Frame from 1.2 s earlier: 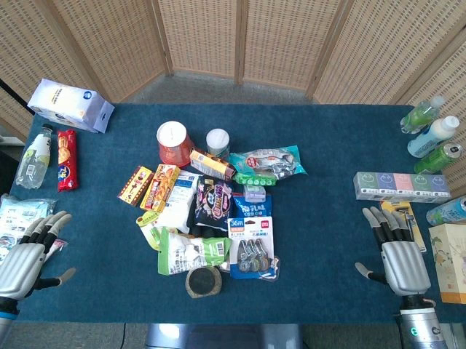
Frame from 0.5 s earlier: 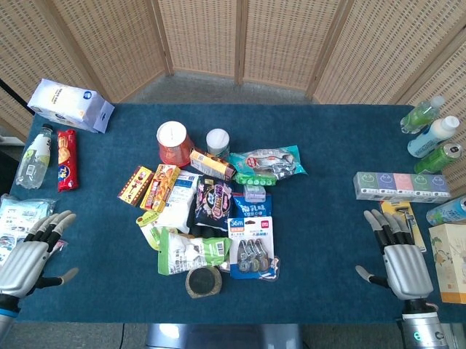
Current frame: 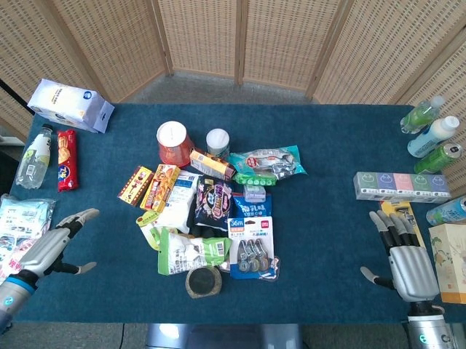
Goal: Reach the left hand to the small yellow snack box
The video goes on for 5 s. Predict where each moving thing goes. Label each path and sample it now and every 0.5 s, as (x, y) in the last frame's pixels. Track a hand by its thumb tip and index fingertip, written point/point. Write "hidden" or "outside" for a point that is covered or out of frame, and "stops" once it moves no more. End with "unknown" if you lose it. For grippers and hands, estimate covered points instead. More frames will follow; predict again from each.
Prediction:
left robot hand: (96, 263)/(99, 212) (117, 249)/(119, 202) (135, 238)/(137, 195) (138, 232)/(139, 192) (123, 220)/(121, 180) (114, 214)/(110, 173) (112, 213)/(108, 169) (115, 208)/(113, 164) (129, 203)/(125, 162) (137, 200)/(134, 164) (132, 193)/(129, 163)
right robot hand: (361, 268)/(370, 212) (368, 269)/(380, 214) (374, 271)/(389, 216) (379, 273)/(396, 218) (379, 275)/(398, 219) (380, 276)/(399, 221) (382, 277)/(402, 222) (385, 278)/(406, 222) (390, 279)/(413, 223) (394, 282)/(421, 226) (396, 284)/(424, 228)

